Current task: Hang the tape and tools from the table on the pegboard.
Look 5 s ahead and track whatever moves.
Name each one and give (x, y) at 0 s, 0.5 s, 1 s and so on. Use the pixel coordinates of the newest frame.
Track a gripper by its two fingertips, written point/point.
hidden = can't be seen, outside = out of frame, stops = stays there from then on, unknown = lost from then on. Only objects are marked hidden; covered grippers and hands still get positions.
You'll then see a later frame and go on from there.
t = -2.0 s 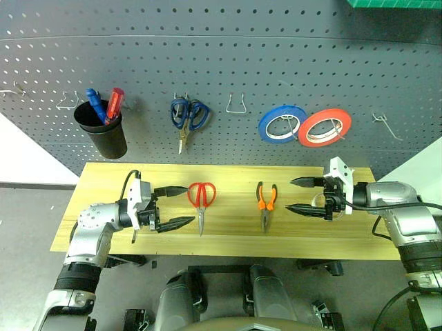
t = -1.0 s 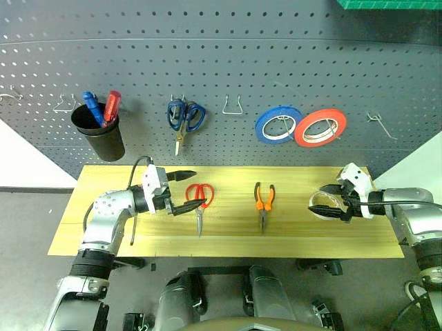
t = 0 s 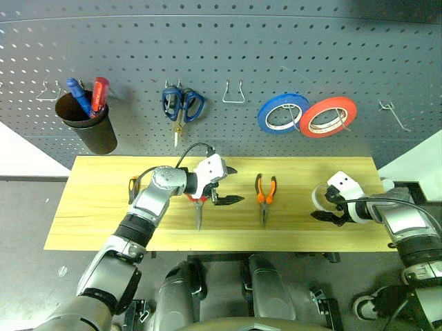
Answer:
white tape roll: (329, 198) (327, 194) (327, 195) (337, 182) (358, 155) (369, 136) (369, 119) (345, 116) (338, 114) (349, 123) (363, 128)
orange-handled pliers: (265, 198) (263, 195) (264, 195) (263, 196) (260, 197) (252, 199) (248, 200) (247, 201) (248, 201) (256, 205) (262, 206)
red-handled scissors: (198, 198) (197, 195) (198, 195) (197, 196) (194, 199) (187, 203) (184, 206) (183, 208) (185, 208) (192, 209) (199, 206)
black and orange screwdriver: (132, 205) (129, 202) (130, 202) (130, 202) hidden hidden hidden hidden hidden (128, 221) (135, 214)
left gripper: (238, 171)/(244, 198) (235, 179)/(242, 205) (232, 180)/(240, 206) (227, 178)/(234, 205) (223, 168)/(230, 198) (227, 155)/(234, 187) (229, 140)/(237, 173) (227, 129)/(236, 162) (221, 136)/(231, 168) (206, 156)/(219, 184) (188, 175)/(202, 200)
right gripper: (325, 197)/(310, 214) (315, 192)/(303, 209) (317, 197)/(312, 203) (330, 189)/(324, 194) (348, 165)/(341, 170) (357, 147)/(350, 151) (356, 130)/(349, 135) (337, 127)/(330, 132) (333, 127)/(321, 136) (325, 146)/(307, 168) (295, 174)/(279, 189)

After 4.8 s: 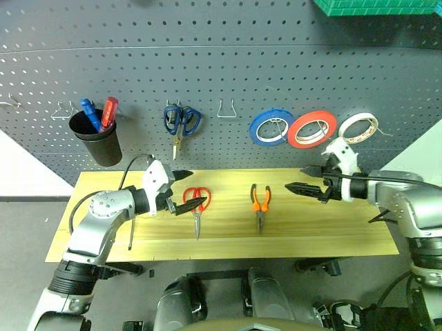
white tape roll: (358, 128) (372, 127) (389, 121) (404, 110) (407, 108) (407, 109) (407, 110) (405, 114) (397, 120) hidden (368, 135)
orange-handled pliers: (260, 207) (266, 204) (269, 199) (271, 192) (271, 190) (270, 190) (268, 189) (250, 181) (238, 158) (241, 102) (244, 60)
red-handled scissors: (198, 208) (201, 203) (203, 196) (202, 189) (201, 188) (201, 188) (200, 189) (200, 190) (201, 193) (201, 199) (200, 204)
black and orange screwdriver: (133, 217) (137, 210) (138, 202) (134, 195) (132, 194) (131, 195) (130, 196) (131, 196) (133, 198) (135, 204) (136, 209)
left gripper: (193, 172)/(207, 197) (180, 180)/(194, 205) (177, 181)/(189, 205) (184, 175)/(195, 199) (186, 176)/(196, 201) (185, 179)/(195, 203) (184, 181)/(195, 206) (173, 179)/(184, 204) (156, 169)/(168, 197) (144, 148)/(158, 178) (143, 131)/(159, 161)
right gripper: (300, 170)/(285, 185) (289, 181)/(270, 194) (284, 184)/(264, 194) (284, 180)/(265, 187) (278, 182)/(259, 187) (275, 184)/(260, 188) (273, 186)/(262, 189) (255, 179)/(245, 185) (243, 156)/(232, 166) (247, 104)/(234, 115) (250, 66)/(233, 73)

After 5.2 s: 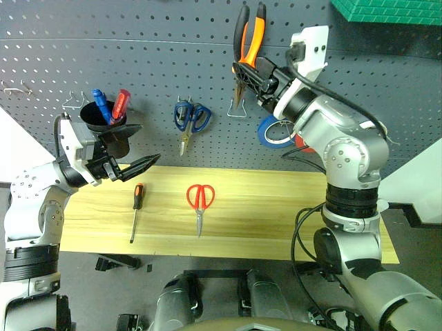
white tape roll: (368, 135) (364, 135) (358, 134) (359, 135) (360, 136) (365, 137) (371, 137) (389, 125) (397, 117) (397, 117) (392, 114)
orange-handled pliers: (247, 54) (246, 61) (233, 79) (231, 101) (234, 103) (238, 102) (242, 102) (249, 83) (251, 72) (251, 72) (244, 70)
red-handled scissors: (200, 205) (199, 207) (197, 208) (198, 208) (199, 207) (201, 206) (204, 205) (205, 195) (204, 190) stops
black and orange screwdriver: (137, 210) (135, 212) (134, 213) (135, 213) (136, 213) (139, 211) (142, 209) (141, 198) (138, 193) stops
left gripper: (143, 126)/(161, 154) (148, 124)/(164, 152) (149, 125)/(164, 154) (149, 129)/(165, 157) (151, 140)/(168, 165) (160, 160)/(182, 178) (169, 181)/(197, 190) (180, 193)/(206, 197) (189, 198)/(213, 201) (194, 198)/(219, 201) (189, 199)/(213, 203)
right gripper: (251, 61)/(233, 65) (251, 70)/(233, 70) (241, 82)/(221, 85) (246, 83)/(216, 94) (259, 73)/(231, 85) (254, 117)/(237, 136) (249, 161)/(243, 187) (256, 168)/(252, 193) (260, 174)/(260, 203) (264, 172)/(263, 200) (268, 168)/(265, 196)

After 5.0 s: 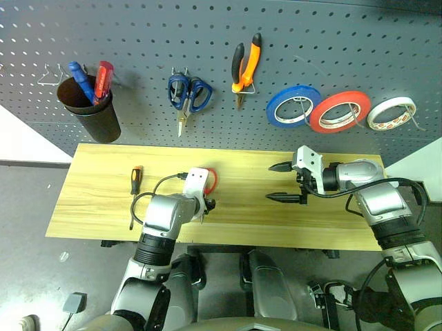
white tape roll: (392, 114) (392, 114) (393, 114) (389, 116) (384, 117) (381, 117) (381, 117) (380, 117) (380, 117) (377, 118) (374, 119)
orange-handled pliers: (244, 70) (244, 70) (246, 72) (243, 75) (241, 78) (238, 80) (238, 80) (238, 80) (238, 80) (236, 82) (234, 83)
red-handled scissors: (202, 190) (202, 190) (204, 190) (203, 191) (202, 193) (200, 194) (201, 194) (201, 194) (201, 194) (196, 195) (184, 197)
left gripper: (189, 199)/(213, 203) (195, 199)/(203, 201) (199, 198)/(206, 199) (193, 199)/(201, 201) (187, 201)/(196, 203) (184, 194)/(209, 197) (190, 203)/(215, 207) (187, 205)/(210, 208) (189, 203)/(210, 206) (192, 204)/(199, 205) (180, 205)/(186, 206)
right gripper: (268, 168)/(265, 196) (265, 163)/(260, 190) (269, 159)/(262, 185) (267, 154)/(259, 180) (264, 149)/(256, 175) (263, 147)/(256, 174) (265, 146)/(257, 172) (265, 146)/(258, 172) (265, 146)/(258, 172) (266, 149)/(259, 175) (267, 149)/(260, 176)

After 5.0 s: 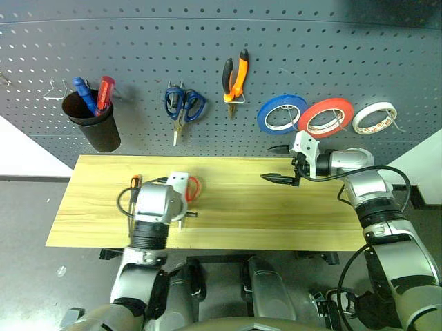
white tape roll: (374, 119) (377, 120) (374, 124) (376, 132) (376, 133) (374, 133) (373, 132) (373, 132) (375, 133) (378, 134) (394, 129)
orange-handled pliers: (234, 83) (237, 84) (238, 90) (243, 97) (243, 97) (242, 97) (241, 97) (242, 97) (244, 98) (247, 98) (256, 85)
red-handled scissors: (184, 197) (169, 193) (171, 193) (167, 154) (176, 136) (182, 135) (187, 134) (190, 135) (193, 132) (197, 129) (199, 119)
black and orange screwdriver: (133, 203) (135, 203) (137, 205) (142, 208) (142, 208) hidden hidden hidden hidden (144, 206) (144, 198)
left gripper: (180, 205)/(186, 206) (161, 203)/(166, 205) (163, 203)/(168, 205) (160, 165)/(166, 166) (168, 148)/(174, 149) (176, 145)/(182, 147) (183, 142)/(191, 144) (174, 143)/(198, 148) (153, 156)/(180, 162) (131, 170)/(163, 177) (128, 174)/(158, 179)
right gripper: (267, 149)/(260, 176) (270, 146)/(265, 173) (274, 145)/(272, 173) (274, 146)/(272, 176) (272, 142)/(271, 172) (272, 142)/(270, 172) (272, 142)/(270, 172) (269, 141)/(267, 171) (258, 143)/(255, 174) (248, 146)/(244, 176) (248, 156)/(245, 185)

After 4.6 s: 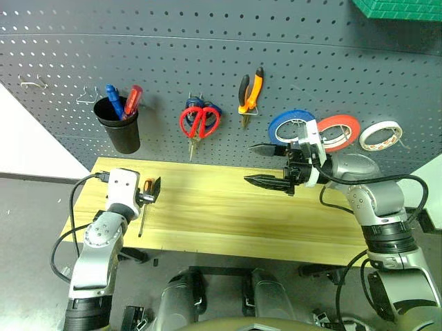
white tape roll: (381, 136) (397, 128) (414, 120) (419, 116) (420, 116) (416, 122) (408, 131) (399, 140) (394, 141) (391, 142) (382, 138)
orange-handled pliers: (249, 98) (258, 82) (266, 66) (267, 60) (267, 59) (269, 66) (268, 79) (267, 92) (263, 95) (261, 97) (252, 98)
red-handled scissors: (198, 129) (199, 117) (200, 104) (198, 101) (195, 100) (197, 104) (202, 112) (207, 119) (206, 123) (204, 124) (198, 126)
black and orange screwdriver: (146, 205) (144, 196) (142, 187) (140, 185) (136, 191) (124, 196) (108, 156) (92, 88) (96, 57) (110, 40) (125, 99)
left gripper: (128, 171)/(160, 177) (127, 174)/(157, 179) (127, 177)/(155, 182) (133, 175)/(150, 178) (133, 179)/(142, 181) (123, 183)/(131, 185) (104, 146)/(117, 149) (82, 84)/(102, 88) (85, 51)/(106, 54) (99, 30)/(117, 32) (98, 52)/(132, 64)
right gripper: (248, 148)/(244, 177) (248, 158)/(245, 187) (249, 169)/(246, 197) (252, 171)/(249, 199) (253, 165)/(250, 194) (250, 159)/(249, 187) (249, 154)/(249, 183) (249, 150)/(250, 180) (247, 142)/(247, 172) (247, 134)/(245, 164) (252, 138)/(250, 168)

